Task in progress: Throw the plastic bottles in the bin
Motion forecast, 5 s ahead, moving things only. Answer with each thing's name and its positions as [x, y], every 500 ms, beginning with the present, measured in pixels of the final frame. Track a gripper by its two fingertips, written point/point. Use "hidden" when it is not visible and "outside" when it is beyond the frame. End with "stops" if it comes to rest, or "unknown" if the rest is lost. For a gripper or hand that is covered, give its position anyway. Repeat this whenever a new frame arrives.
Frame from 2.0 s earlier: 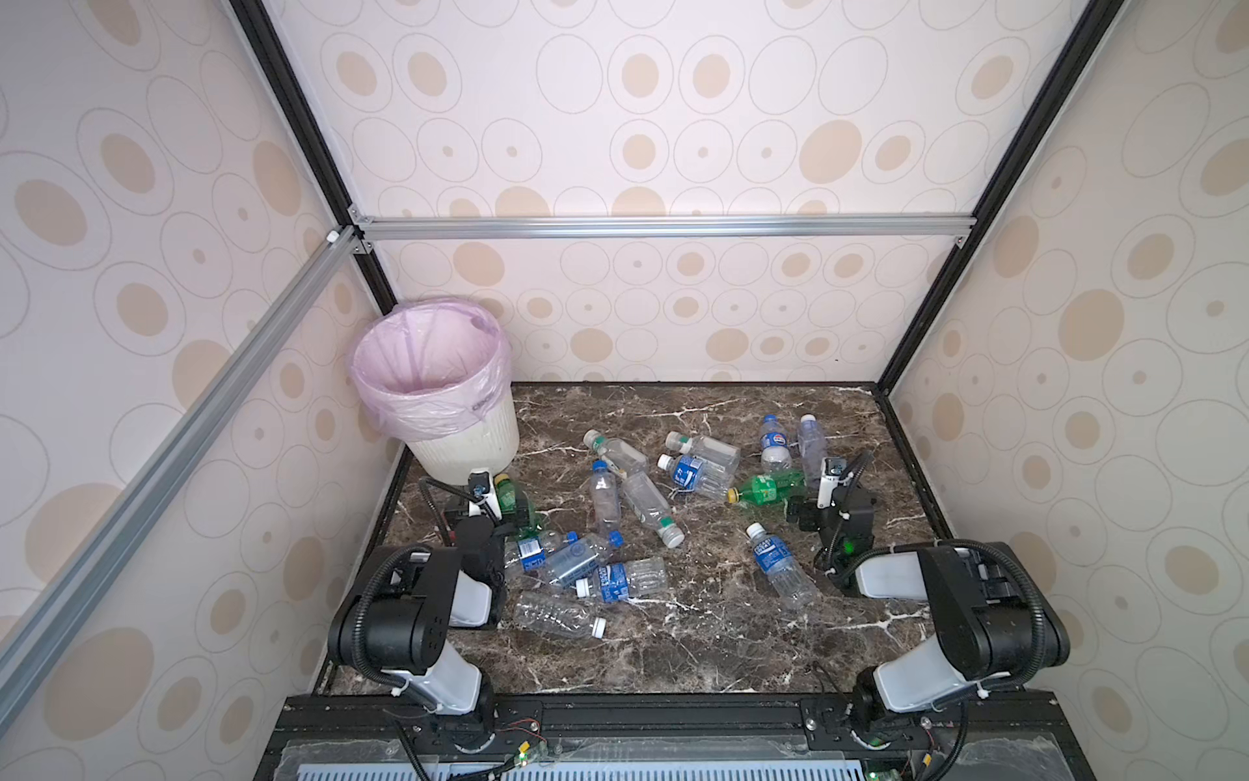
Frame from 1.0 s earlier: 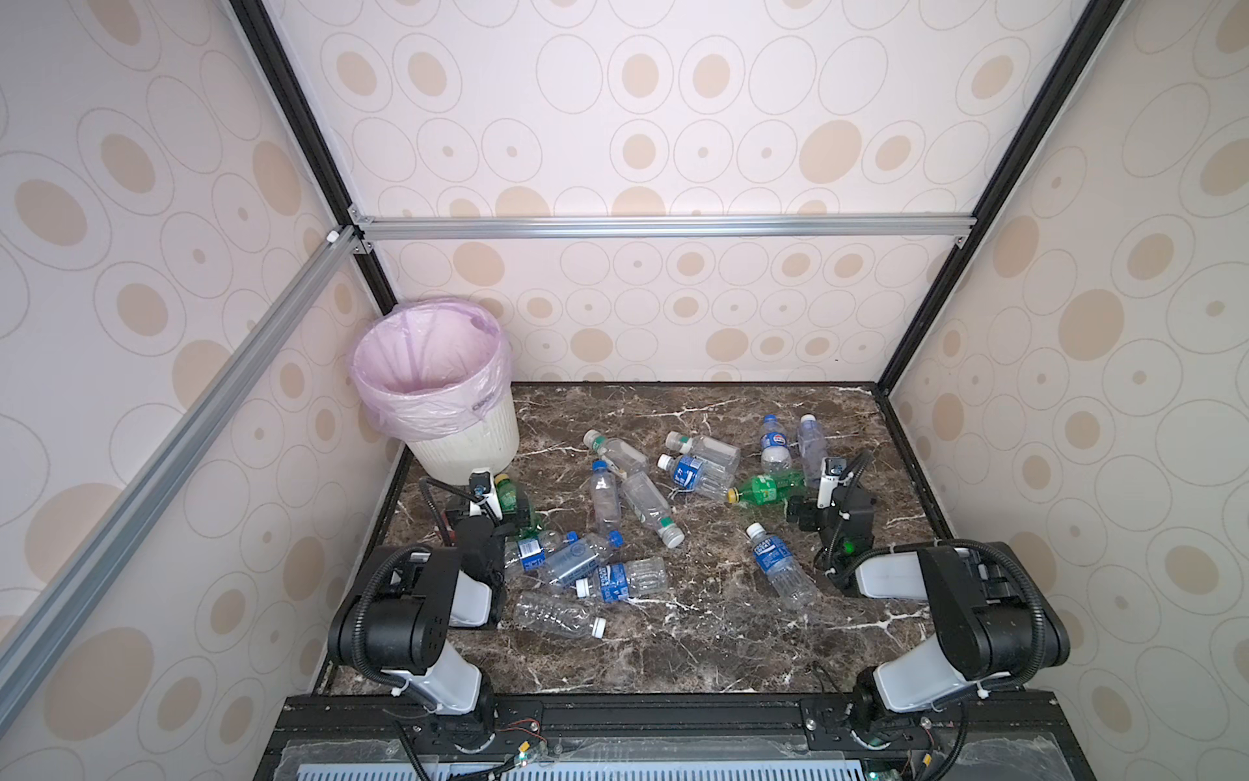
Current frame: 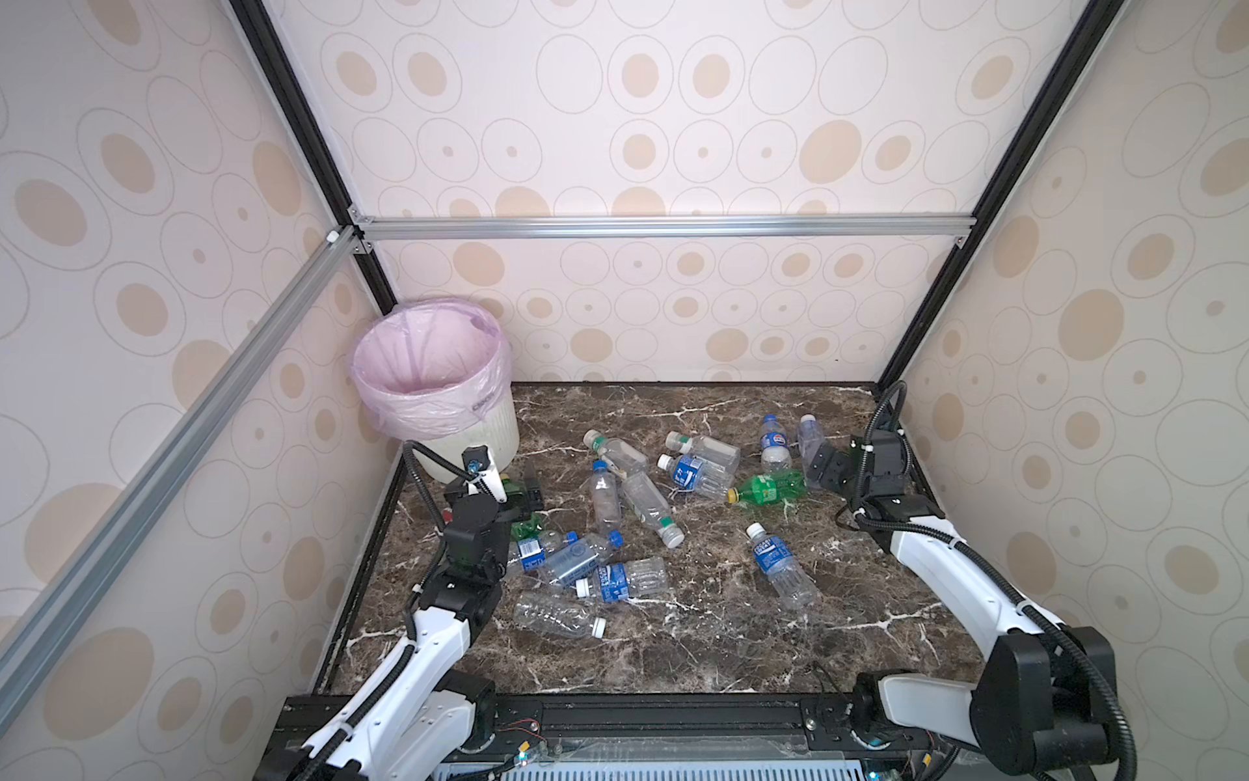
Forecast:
clear bottle with blue label and white cap: [783, 566] [783, 566] [779, 565] [776, 565] [767, 557] [748, 542] [713, 482] [681, 439] [659, 426] [647, 422] [639, 421]
left gripper: [496, 482]/[537, 482] [574, 484]/[593, 504] [610, 483]/[628, 505] [645, 481]/[663, 505] [665, 478]/[683, 504] [669, 469]/[682, 495] [659, 433]/[669, 458] [645, 403]/[658, 428] [633, 386]/[649, 409] [638, 390]/[650, 409] [637, 396]/[645, 411]
right gripper: [808, 469]/[827, 447] [777, 508]/[796, 486] [771, 539]/[794, 518] [765, 569]/[791, 550] [761, 577]/[783, 562] [740, 564]/[764, 552] [705, 510]/[730, 499] [673, 470]/[698, 458] [650, 456]/[675, 444] [637, 452]/[665, 439] [632, 453]/[661, 437]

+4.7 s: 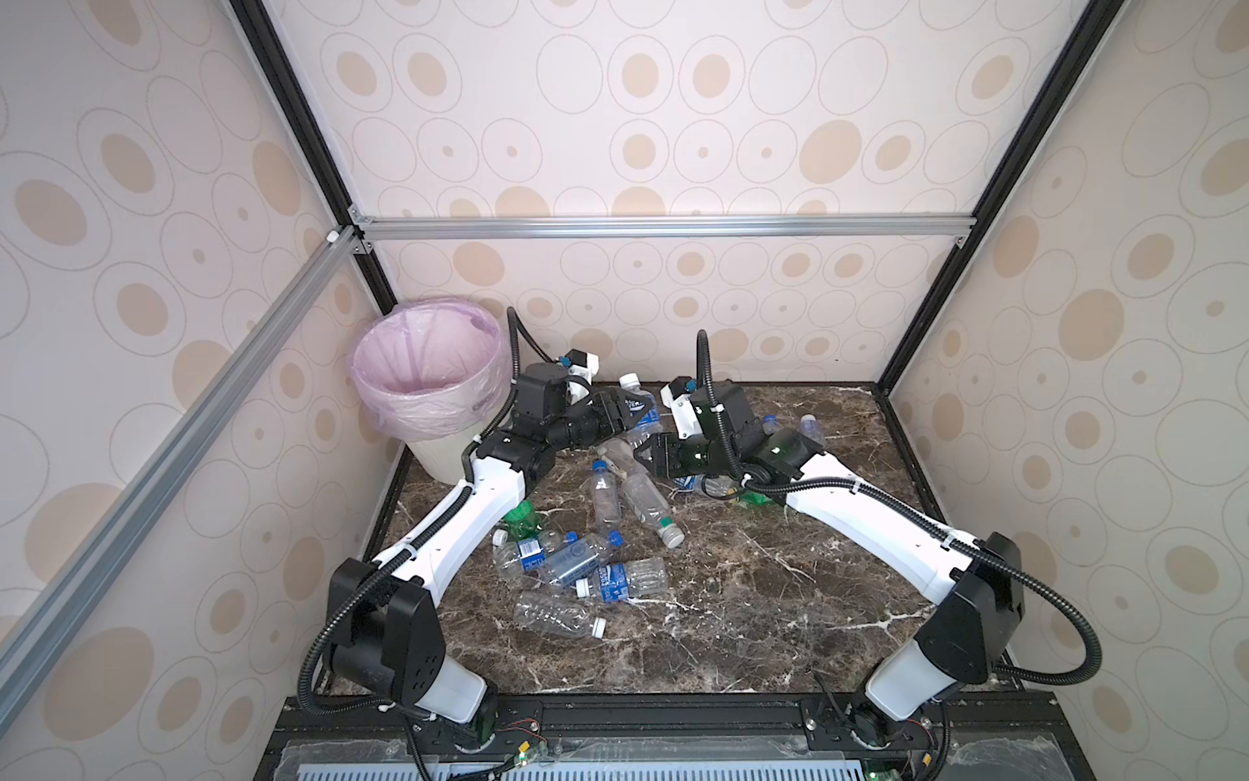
clear bottle with blue label and white cap: [644, 422] [636, 420] [570, 351] [500, 284] [433, 230] hidden hidden hidden hidden hidden hidden
white bin with pink liner: [439, 390] [439, 390] [439, 390] [439, 390] [439, 390] [439, 390] [439, 390] [439, 390] [439, 390] [444, 395] [467, 393]
left gripper: [640, 394]/[650, 410] [634, 396]/[642, 412] [567, 331]/[584, 349] [495, 269]/[521, 286] [427, 235]/[461, 239] [446, 260]/[480, 264] [466, 292]/[500, 295] [487, 326]/[516, 330] [494, 334]/[518, 337] [510, 334]/[524, 336] [532, 334]/[544, 337]
right gripper: [634, 453]/[663, 439] [630, 453]/[660, 435] [615, 429]/[641, 410] [597, 399]/[621, 383] [572, 361]/[597, 355] [572, 381]/[598, 372] [576, 398]/[602, 387] [585, 412]/[610, 396] [591, 418]/[614, 400] [601, 413]/[623, 396] [615, 412]/[633, 394]

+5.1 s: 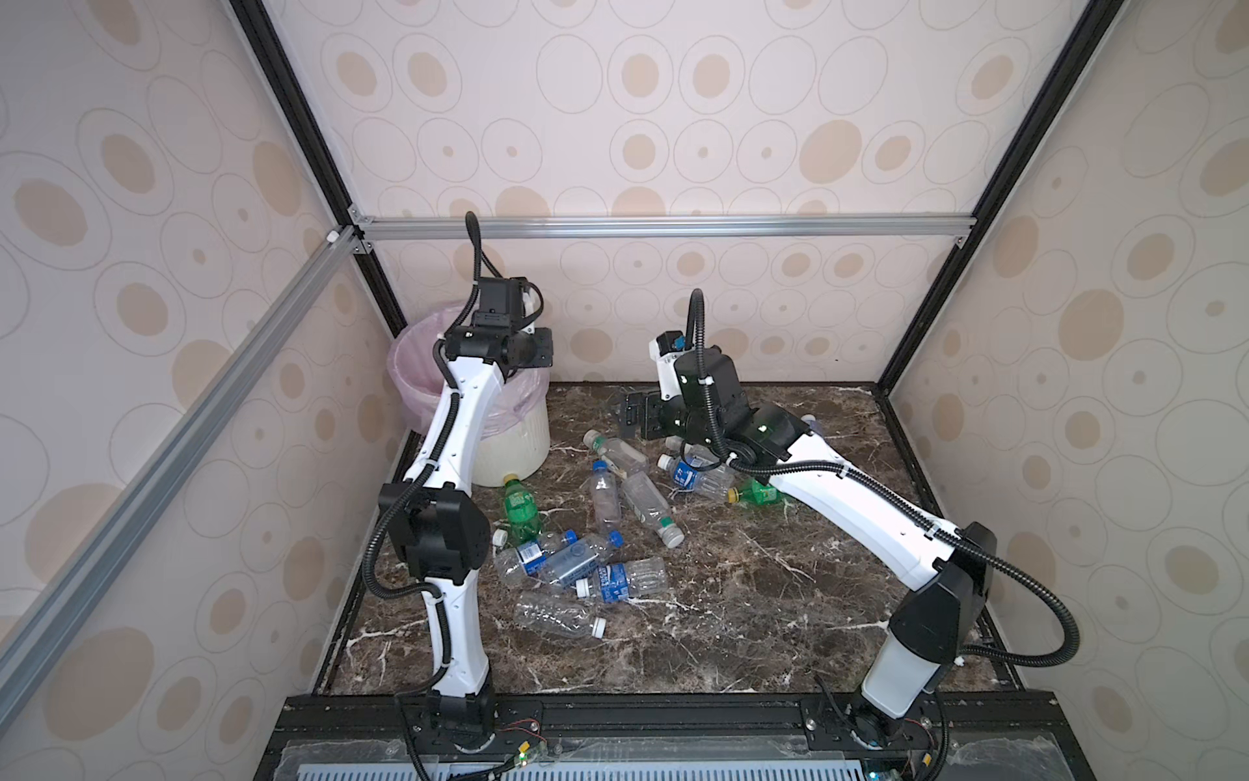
white bin with pink liner: [474, 392] [511, 385] stops
left gripper: [539, 334]/[550, 338] [575, 336]/[587, 340] [575, 331]/[591, 336] [570, 322]/[594, 327] [581, 314]/[607, 323] [628, 357]/[650, 369] [652, 411]/[672, 428] [647, 451]/[662, 472] [650, 468]/[663, 490] [639, 474]/[649, 498] [639, 462]/[651, 485]
right gripper: [619, 412]/[636, 394] [639, 417]/[656, 400] [650, 422]/[667, 404] [657, 432]/[673, 413] [664, 463]/[680, 443] [672, 501]/[686, 482] [669, 522]/[681, 500] [658, 533]/[670, 512] stops

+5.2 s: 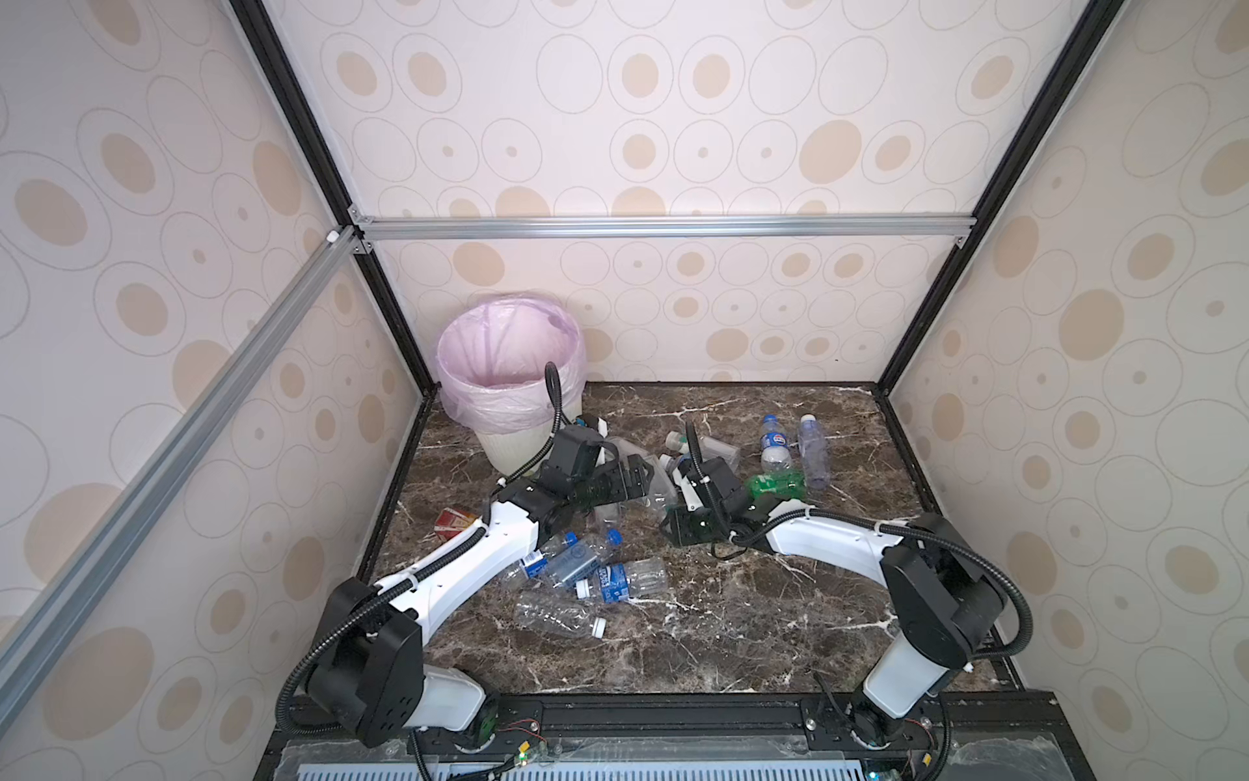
clear bottle with green neck band: [663, 492] [660, 452] [661, 433] [658, 426] [656, 424] [618, 381] [531, 296] [463, 240] hidden hidden hidden
left gripper: [640, 457]/[654, 478] [639, 428]/[656, 445] [648, 400]/[668, 413] [644, 395]/[669, 406] [647, 396]/[668, 406] [612, 347]/[632, 355] [523, 274]/[550, 275] [486, 254]/[520, 253] [513, 272]/[550, 271] [528, 294]/[561, 296] [584, 359]/[606, 373]
right gripper: [662, 527]/[677, 512] [660, 493]/[681, 481] [659, 480]/[683, 470] [655, 473]/[679, 463] [650, 478]/[679, 461] [650, 457]/[674, 438] [643, 423]/[666, 405] [631, 417]/[655, 399] [624, 424]/[650, 407] [630, 447]/[656, 430] [651, 485]/[673, 469]

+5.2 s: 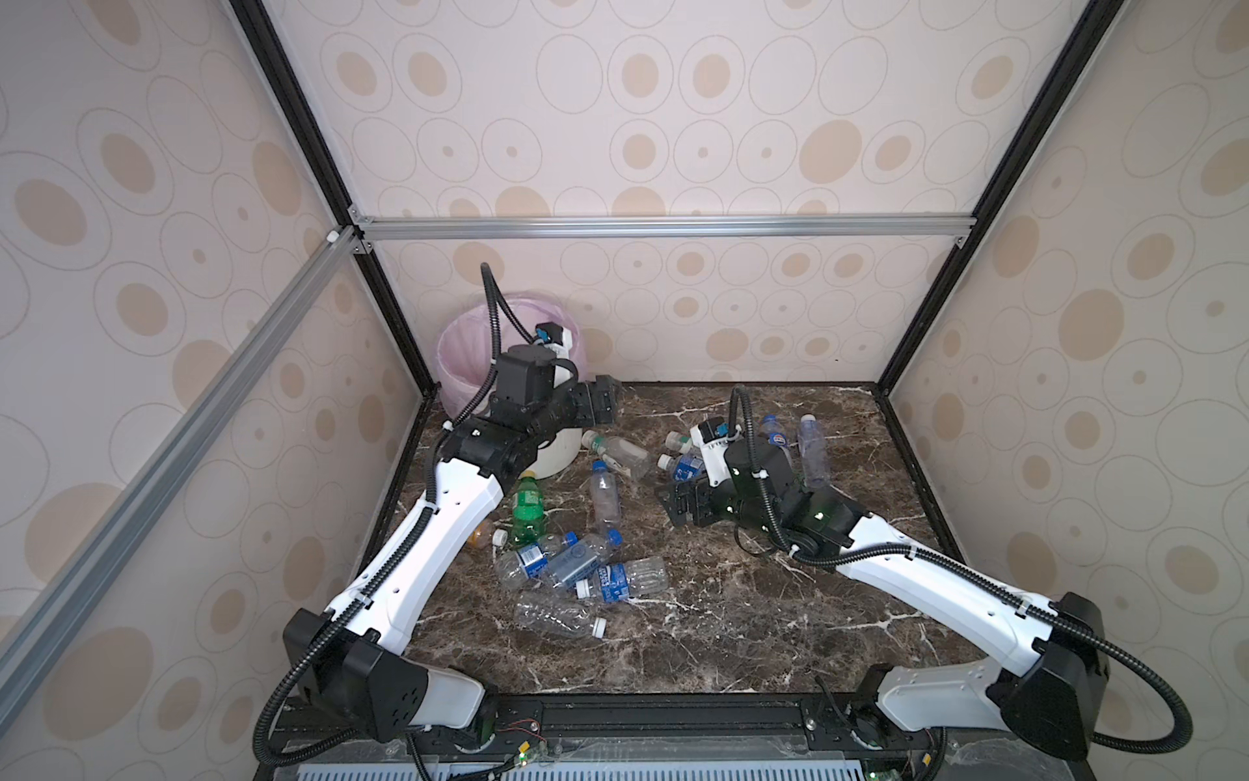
left gripper: [603, 381]/[621, 398] [604, 442]/[615, 468] [603, 476]/[612, 503] [599, 488]/[607, 514] stops
right gripper: [658, 498]/[679, 482] [665, 503]/[687, 489] [658, 525]/[676, 509] [641, 571]/[650, 548] [635, 593]/[630, 565] [636, 596]/[628, 566] [638, 597]/[630, 566] [648, 590]/[638, 564] [657, 576]/[649, 550] [636, 560]/[634, 533] [626, 561]/[626, 534]

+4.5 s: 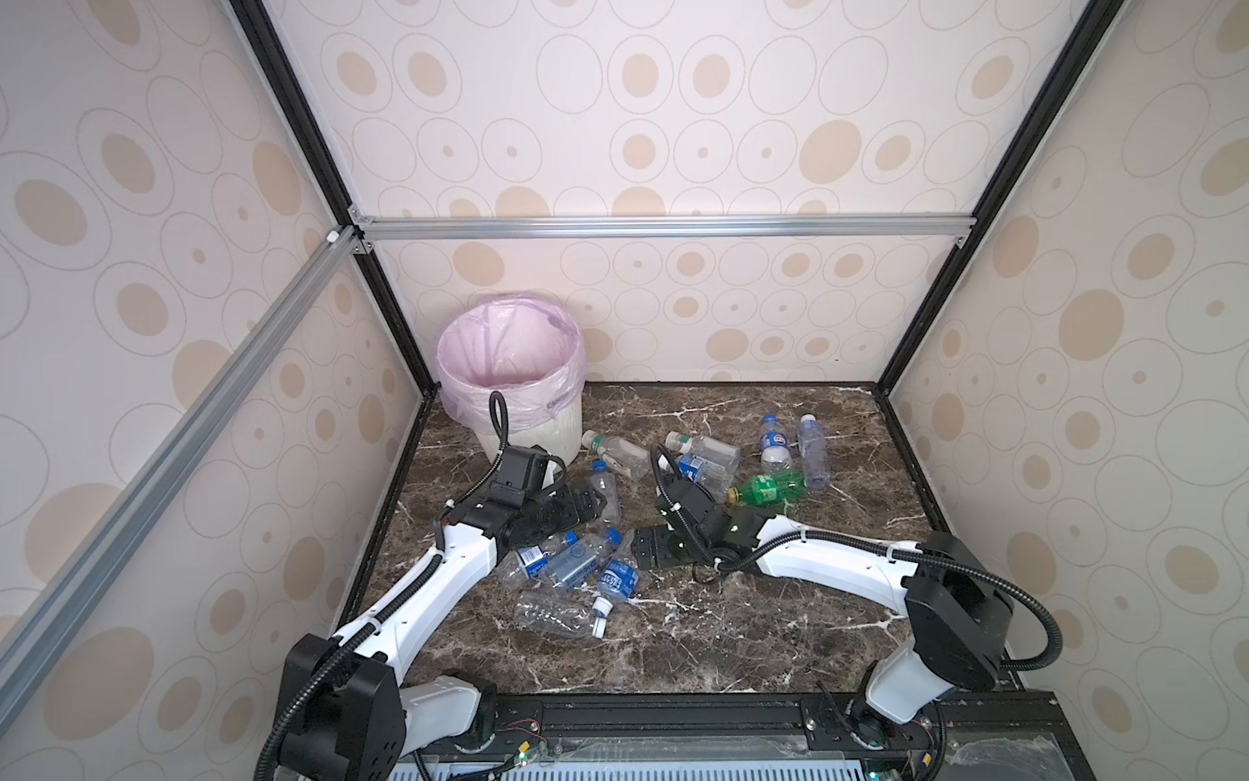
clear bottle with blue label and white cap: [623, 568] [621, 568] [621, 569] [623, 570] [635, 567] [675, 552] [699, 544] [701, 546] [701, 547] [691, 537] [669, 511]
left gripper: [595, 490]/[603, 514] [594, 493]/[602, 516] [593, 496]/[601, 517] [593, 496]/[601, 517] [593, 496]/[601, 517] [595, 496]/[602, 517] [597, 494]/[605, 516] [600, 491]/[608, 513] [603, 488]/[611, 510] [614, 475]/[626, 495] [632, 457]/[649, 474]
right gripper: [636, 560]/[634, 533] [626, 561]/[626, 534] [619, 562]/[619, 535] [622, 562]/[623, 537] [635, 556]/[638, 534] [667, 537]/[675, 517] [687, 528]/[697, 509] [687, 546]/[697, 524] [688, 565]/[701, 545] [679, 554]/[696, 538] [658, 529]/[680, 517]

